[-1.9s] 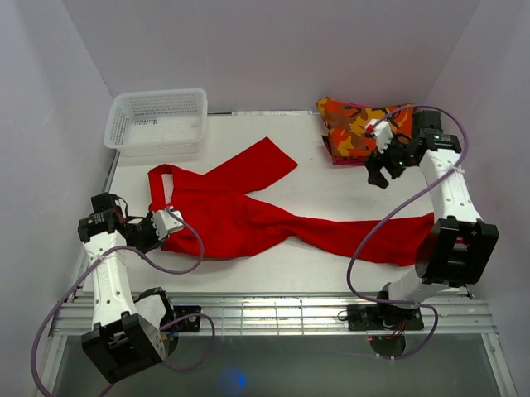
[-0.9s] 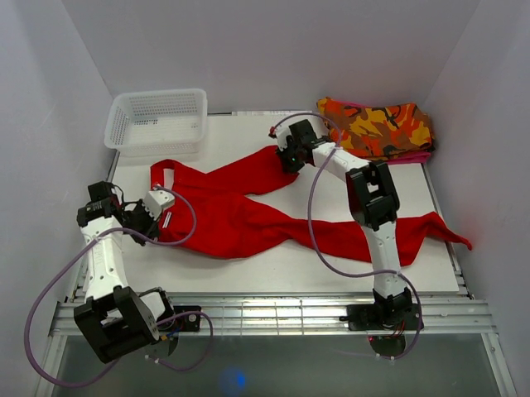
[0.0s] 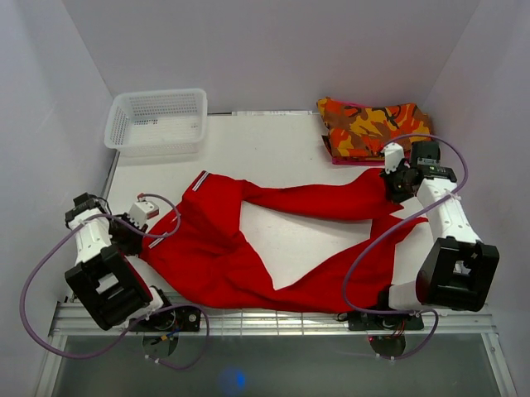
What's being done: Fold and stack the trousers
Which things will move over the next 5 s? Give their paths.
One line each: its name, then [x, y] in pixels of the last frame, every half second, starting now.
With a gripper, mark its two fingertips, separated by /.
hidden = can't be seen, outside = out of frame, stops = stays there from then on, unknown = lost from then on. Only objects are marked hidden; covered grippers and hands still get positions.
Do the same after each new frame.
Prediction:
red trousers: [270, 246] [269, 247] [269, 247] [269, 246] [269, 246] [269, 246] [264, 243] [255, 244] [248, 246] stops
robot's left gripper: [140, 248]/[141, 250] [134, 180]/[151, 194] [196, 178]/[204, 180] [173, 180]/[173, 180] [173, 176]/[182, 175] [213, 182]/[219, 181] [184, 172]/[184, 172] [154, 181]/[155, 181] [145, 176]/[161, 177] [149, 174]/[165, 177] [154, 195]/[170, 195]
robot's right gripper: [387, 197]/[387, 197] [391, 206]/[391, 206] [391, 195]/[391, 195] [394, 191]/[394, 191] [392, 187]/[392, 186] [388, 185]/[388, 185] [390, 188]/[390, 187] [390, 214]/[404, 192] [408, 169]/[427, 143] [371, 191]/[382, 179] [364, 195]/[368, 189]

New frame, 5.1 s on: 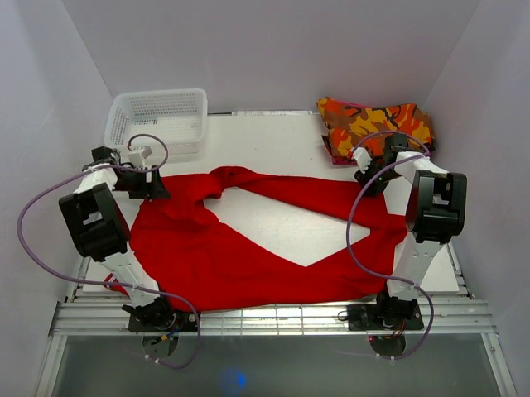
red trousers: [248, 245] [246, 240] [244, 236] [240, 232] [243, 231] [244, 229] [247, 222] stops
robot's left gripper: [154, 196]/[170, 196] [155, 198]/[166, 195] [147, 194]/[158, 191] [132, 192]/[144, 190] [131, 192]/[145, 191] [131, 192]/[145, 191] [131, 192]/[145, 191] [132, 192]/[149, 190] [152, 176]/[168, 181] [285, 255]/[279, 279] [337, 274]/[331, 290]
robot's right gripper: [365, 195]/[368, 191] [397, 163]/[397, 163] [413, 198]/[413, 198] [414, 224]/[423, 202] [415, 190]/[430, 178] [404, 207]/[418, 200] [420, 190]/[420, 190] [415, 152]/[422, 147] [415, 184]/[431, 162] [376, 238]/[384, 226] [372, 233]/[372, 233]

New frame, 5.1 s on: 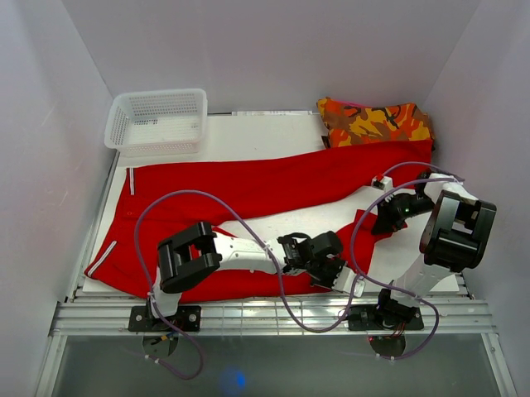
red trousers: [248, 220] [245, 218] [238, 216] [238, 214] [238, 214] [237, 214] [241, 214] [257, 215] [261, 219] stops
robot's left gripper: [338, 281]/[336, 286] [317, 233]/[317, 233] [278, 219]/[278, 219] [272, 206]/[272, 206] [267, 205]/[277, 208] [245, 184]/[256, 185] [187, 189]/[202, 191] [156, 225]/[172, 225] [143, 227]/[159, 226] [139, 224]/[154, 223] [139, 221]/[157, 220]
robot's right gripper: [372, 232]/[372, 232] [375, 237]/[378, 234] [375, 217]/[386, 207] [314, 249]/[315, 229] [266, 281]/[264, 262] [253, 280]/[253, 270] [272, 219]/[272, 219] [372, 192]/[372, 192] [430, 202]/[430, 202] [427, 229]/[435, 226] [417, 211]/[439, 198]

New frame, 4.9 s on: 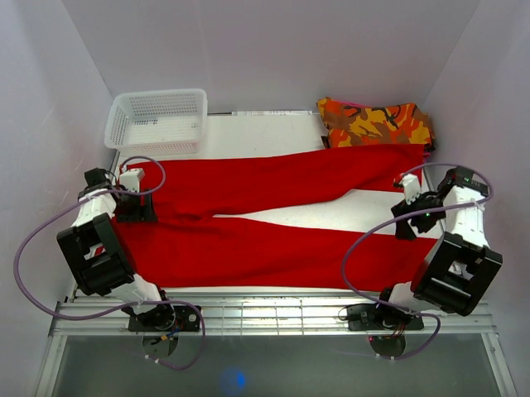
red trousers: [263, 222] [263, 220] [263, 218] [263, 218] [262, 225] [262, 233] stops
robot's left gripper: [139, 219]/[157, 219] [148, 220]/[160, 221] [168, 200]/[179, 204] [164, 193]/[176, 195] [159, 210]/[169, 212] [155, 215]/[167, 222] [137, 148]/[160, 160] [137, 139]/[154, 142] [136, 142]/[151, 142] [117, 144]/[130, 146] [127, 165]/[136, 171]
robot's right gripper: [397, 236]/[412, 225] [395, 251]/[405, 244] [395, 173]/[404, 167] [400, 185]/[400, 185] [418, 208]/[418, 208] [427, 202]/[436, 196] [416, 165]/[435, 150] [393, 181]/[408, 168] [395, 181]/[407, 170] [398, 182]/[398, 182] [393, 185]/[393, 185]

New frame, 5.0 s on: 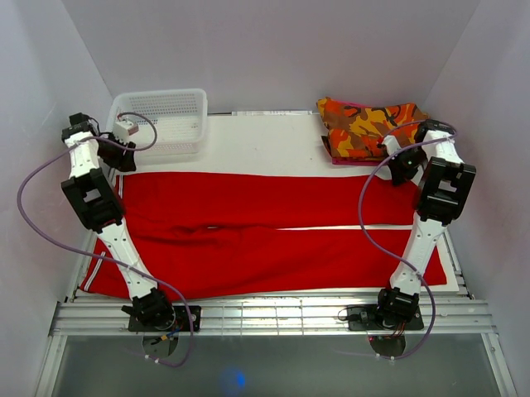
red trousers: [262, 234] [262, 234] [262, 234] [262, 227] [260, 248] [261, 244] [266, 217] [272, 207] [257, 221] stops
robot's left gripper: [127, 163]/[136, 169] [131, 174]/[139, 182] [135, 178]/[137, 180] [124, 159]/[126, 161] [105, 211]/[107, 213] [122, 243]/[124, 244] [130, 195]/[132, 195] [110, 153]/[112, 154] [117, 232]/[119, 233] [115, 226]/[117, 226] [103, 180]/[122, 195]
robot's right gripper: [394, 185]/[394, 185] [395, 188]/[395, 188] [401, 178]/[401, 178] [415, 165]/[415, 165] [424, 228]/[424, 228] [415, 249]/[415, 249] [418, 194]/[418, 194] [431, 182]/[431, 182] [417, 242]/[417, 242] [418, 233]/[420, 230] [437, 202]/[454, 180]

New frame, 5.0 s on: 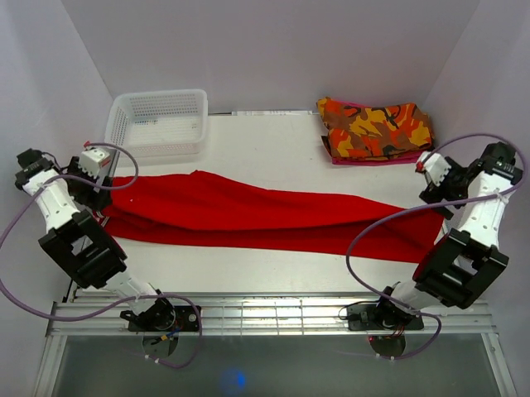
robot's left gripper: [94, 188]/[113, 201] [152, 203]/[166, 212] [150, 218]/[164, 226] [149, 216]/[163, 225] [150, 216]/[164, 225] [150, 217]/[164, 225] [150, 217]/[164, 225] [150, 216]/[164, 225] [150, 216]/[164, 225] [151, 216]/[166, 224] [192, 207]/[199, 221]
robot's right gripper: [434, 211]/[450, 189] [425, 212]/[440, 198] [405, 240]/[413, 235] [393, 257]/[405, 241] [410, 234]/[422, 226] [412, 250]/[424, 245] [415, 254]/[421, 251] [426, 242]/[426, 242] [431, 219]/[431, 219] [426, 213]/[439, 206] [410, 240]/[420, 230]

